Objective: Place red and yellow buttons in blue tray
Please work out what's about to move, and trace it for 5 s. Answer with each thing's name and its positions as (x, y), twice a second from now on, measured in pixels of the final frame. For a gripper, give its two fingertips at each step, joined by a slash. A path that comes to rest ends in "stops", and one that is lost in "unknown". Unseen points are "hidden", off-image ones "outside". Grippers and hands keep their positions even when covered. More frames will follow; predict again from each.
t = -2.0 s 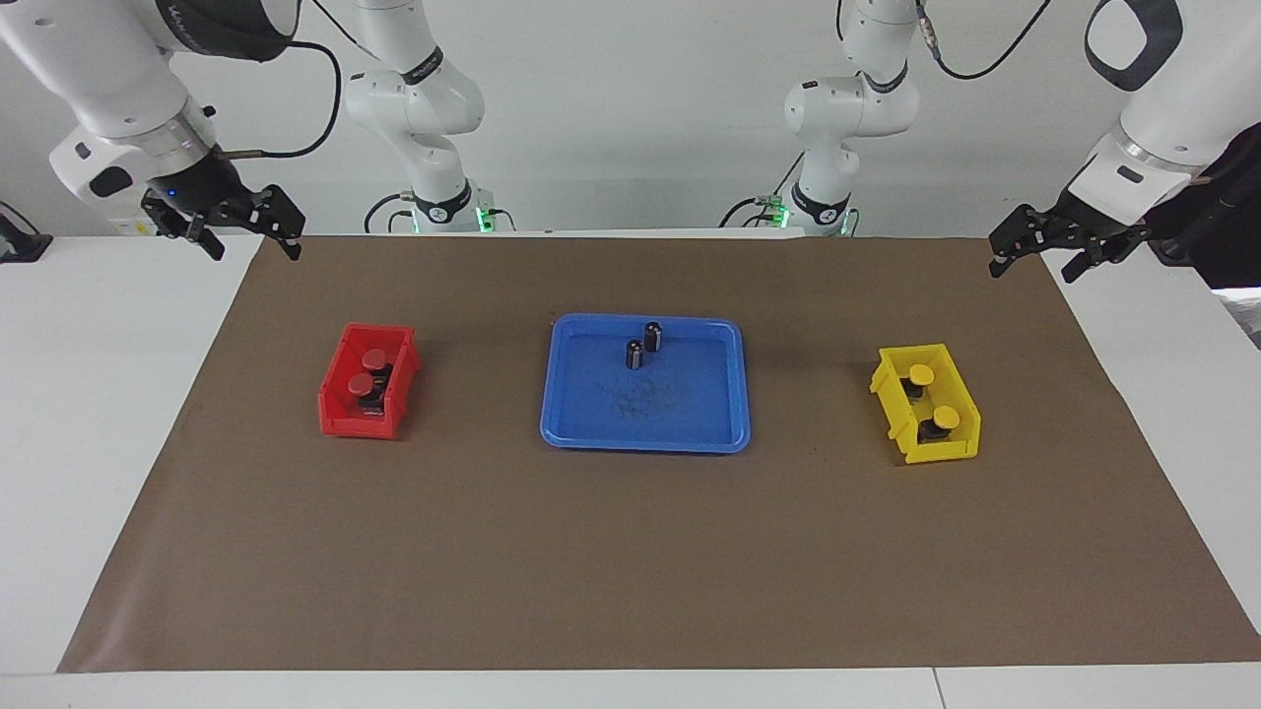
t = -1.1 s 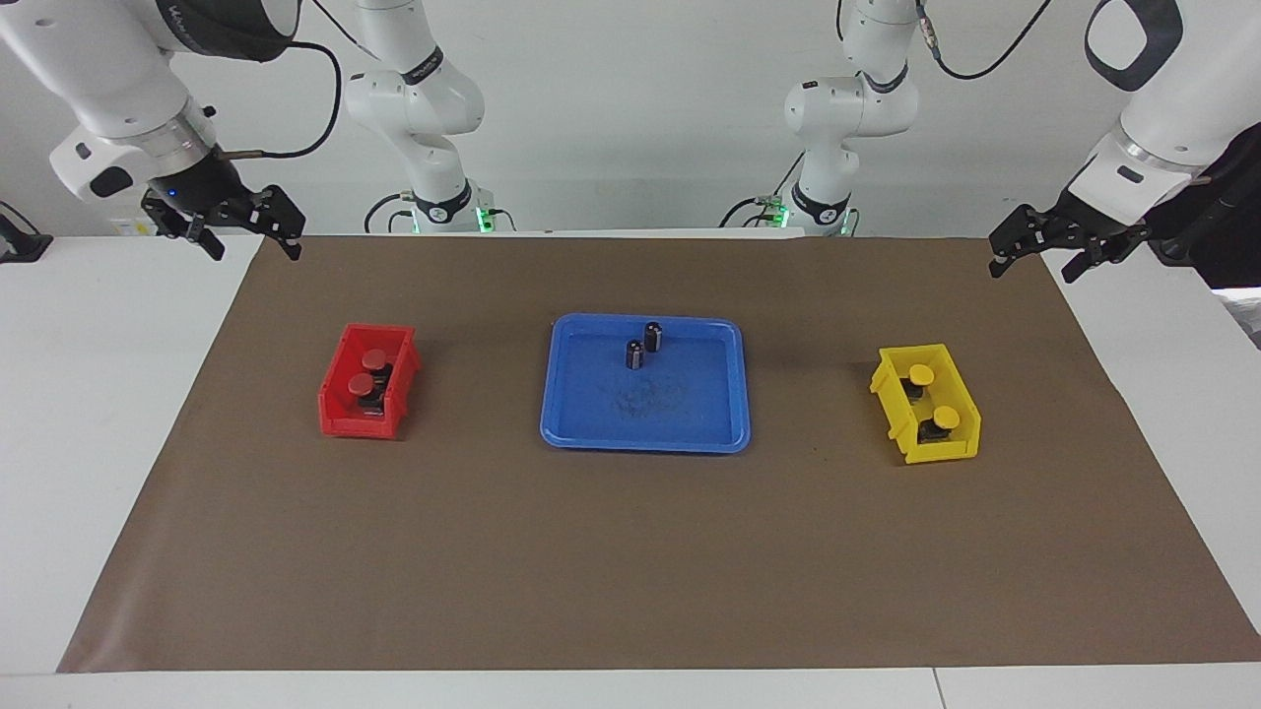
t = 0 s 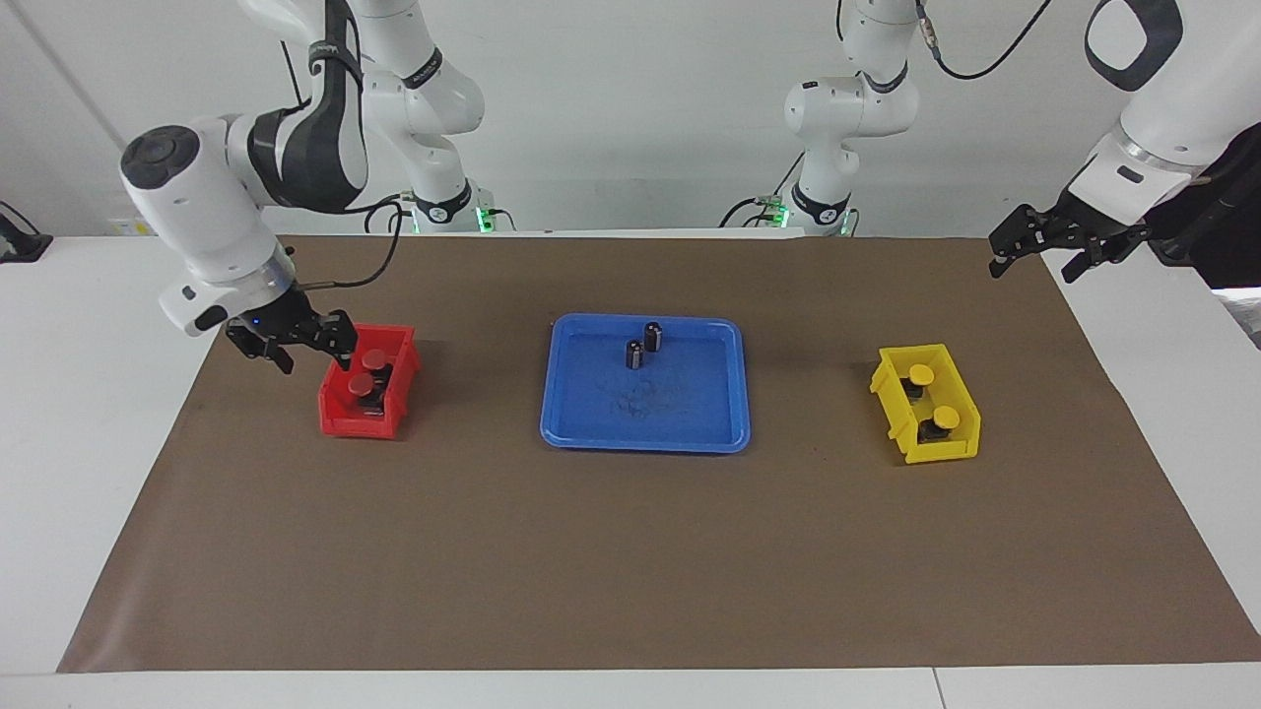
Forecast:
red button: (366, 392) (366, 392) (366, 392) (366, 392) (366, 392) (365, 388) (462, 389) (567, 390) (616, 398) (630, 402) (633, 402)
robot's left gripper: (1000, 272)/(1069, 275) (1000, 272)/(1069, 275) (1000, 272)/(1069, 275) (1000, 272)/(1069, 275) (1003, 274)/(1071, 276) (1010, 273)/(1078, 275) (1011, 274)/(1078, 274) (1011, 284)/(1078, 284) (975, 337)/(1028, 335) (947, 398)/(990, 395) (932, 416)/(972, 412)
robot's right gripper: (294, 372)/(347, 370) (332, 393)/(373, 391) (340, 393)/(378, 391) (344, 391)/(381, 389) (345, 391)/(378, 389) (349, 387)/(373, 386) (335, 364)/(363, 362) (552, 378)/(578, 381) (614, 394)/(638, 398) (619, 397)/(643, 400) (586, 398)/(631, 404)

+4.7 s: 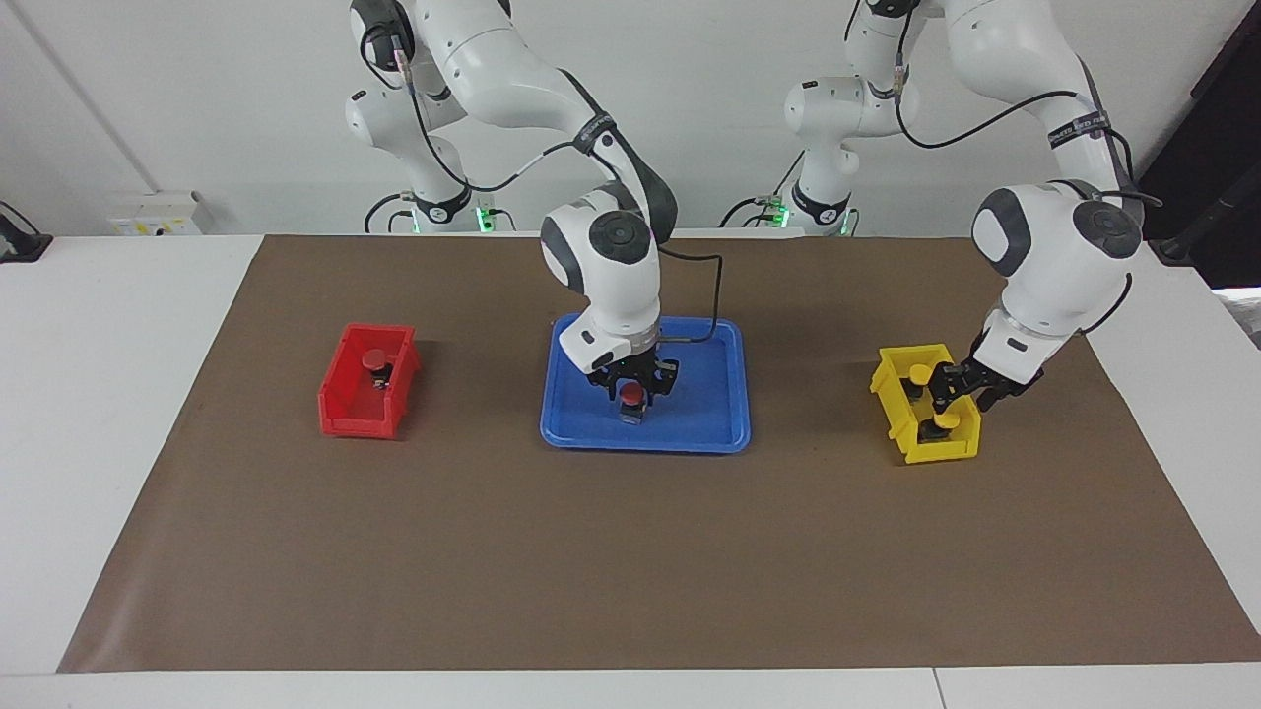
red button: (376, 366) (376, 366) (376, 366) (376, 366) (376, 366) (376, 366) (376, 366) (375, 364) (386, 352) (510, 372) (571, 393)
yellow button: (940, 423) (940, 423) (941, 423) (848, 408) (754, 402) (685, 402) stops
robot's left gripper: (941, 409)/(983, 406) (930, 417)/(970, 414) (936, 419)/(959, 418) (886, 394)/(914, 392) (704, 377)/(730, 379) (673, 398)/(696, 399) (664, 387)/(717, 389) (807, 353)/(865, 345) (965, 338)/(1025, 335) (934, 372)/(976, 369) (913, 372)/(953, 369)
robot's right gripper: (614, 398)/(647, 402) (537, 391)/(584, 396) (383, 344)/(431, 343) (330, 345)/(373, 342) (342, 358)/(381, 356) (351, 366)/(388, 364) (356, 367)/(391, 366) (362, 367)/(385, 366) (350, 342)/(377, 341) (515, 370)/(542, 371) (556, 391)/(581, 393)

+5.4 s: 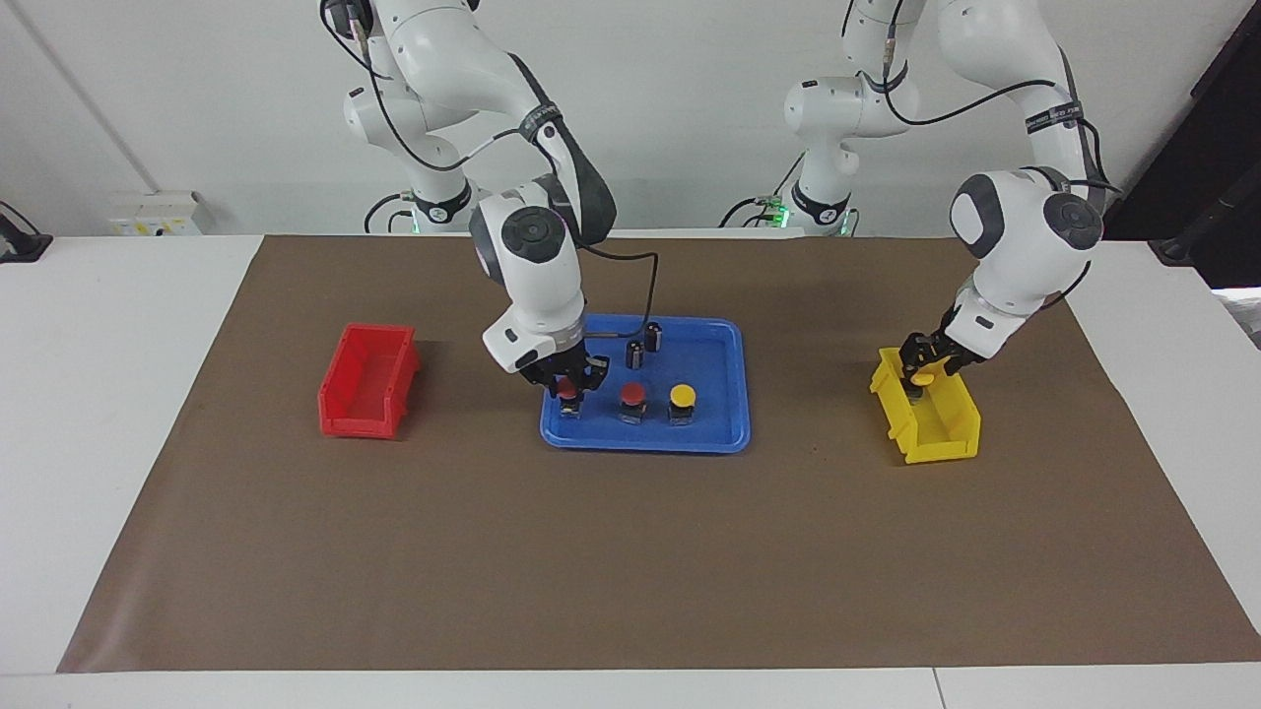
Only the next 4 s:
yellow button: (916, 382) (916, 382) (925, 377) (805, 391) (742, 392) (727, 393) stops
robot's left gripper: (910, 374)/(949, 371) (909, 377)/(943, 374) (924, 369)/(947, 367) (819, 378)/(844, 376) (728, 384)/(752, 381) (717, 380)/(740, 378) (709, 389)/(746, 385) (752, 359)/(810, 349) (911, 321)/(977, 319)
robot's right gripper: (555, 395)/(578, 397) (550, 392)/(586, 396) (408, 353)/(472, 362) (252, 263)/(321, 268) (182, 255)/(253, 260) (190, 256)/(262, 261) stops

